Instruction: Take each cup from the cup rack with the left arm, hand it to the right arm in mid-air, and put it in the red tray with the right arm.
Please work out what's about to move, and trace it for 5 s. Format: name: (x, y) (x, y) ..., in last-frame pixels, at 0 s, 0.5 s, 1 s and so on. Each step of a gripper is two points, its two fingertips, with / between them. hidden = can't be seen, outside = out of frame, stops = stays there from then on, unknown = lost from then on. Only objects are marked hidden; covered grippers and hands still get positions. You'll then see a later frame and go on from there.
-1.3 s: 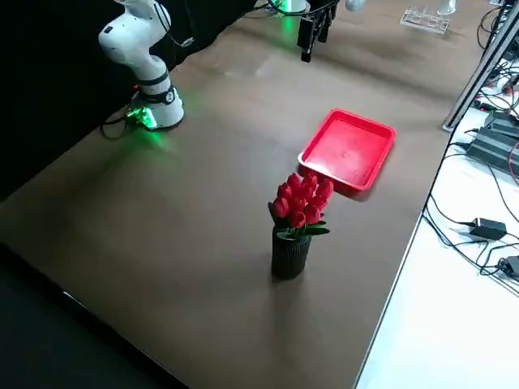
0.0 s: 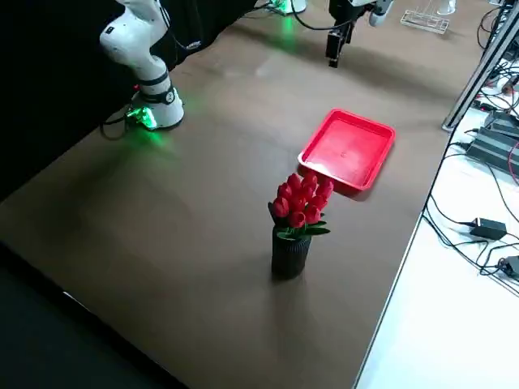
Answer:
robot's right gripper: (333, 67)/(345, 45) (350, 60)/(363, 33) (369, 46)/(385, 14) (396, 8)/outside outside outside outside outside outside outside (366, 30)/(368, 28)

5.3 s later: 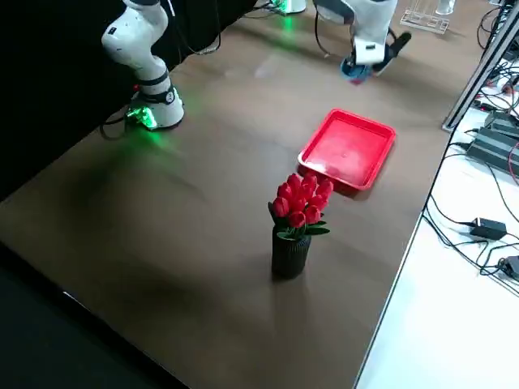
blue cup: (355, 69) (352, 98) (349, 126) (346, 153) (345, 156) (343, 159) stops
robot's left gripper: outside outside outside outside outside outside outside (442, 1)/outside (444, 1)/outside outside outside
robot's right gripper: (359, 59)/(361, 56) (346, 121)/(347, 119) (347, 135)/(347, 133) (342, 147)/(342, 145) (338, 153)/(337, 152) (341, 158)/(334, 146) (341, 155)/(330, 136) (347, 141)/(337, 120) (358, 126)/(352, 105) (362, 102)/(364, 82) (339, 87)/(351, 69)

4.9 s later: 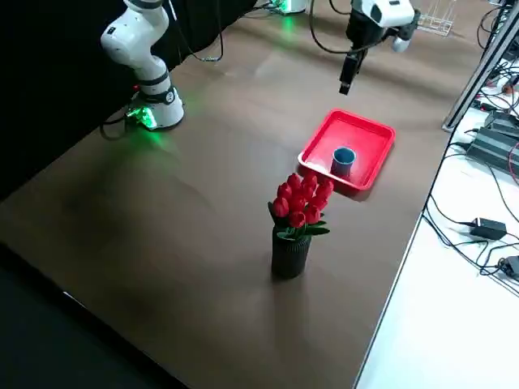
robot's right gripper: (343, 91)/(353, 72) (344, 73)/(359, 47) (365, 43)/(380, 12) (377, 37)/(395, 4) (393, 9)/outside outside outside outside outside outside outside

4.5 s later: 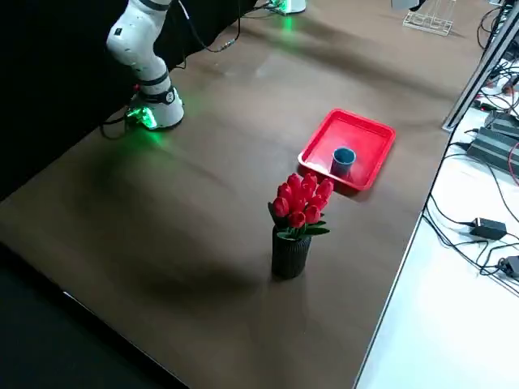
white cup: hidden hidden hidden hidden (381, 36) (373, 64) (367, 94) (365, 117) (362, 127) (360, 136) (359, 137)
robot's right gripper: outside outside outside outside (386, 20)/(387, 17) (372, 64)/(372, 61) (365, 89)/(365, 87) (363, 113)/(363, 111) (356, 120)/(355, 119) (357, 128)/(357, 127) (361, 131)/(355, 121)

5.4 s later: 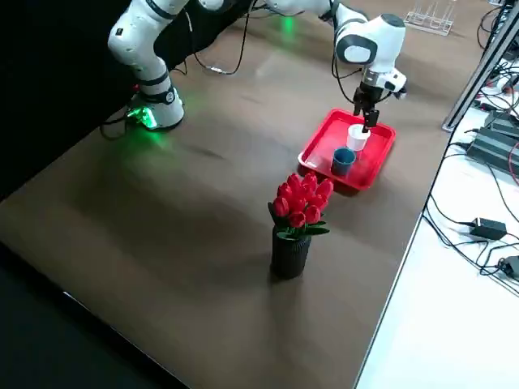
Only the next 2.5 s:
robot's right gripper: (364, 131)/(355, 116) (368, 122)/(360, 106) (365, 98)/(364, 80) (355, 75)/(359, 57) (341, 46)/(348, 29) (323, 35)/(335, 16)

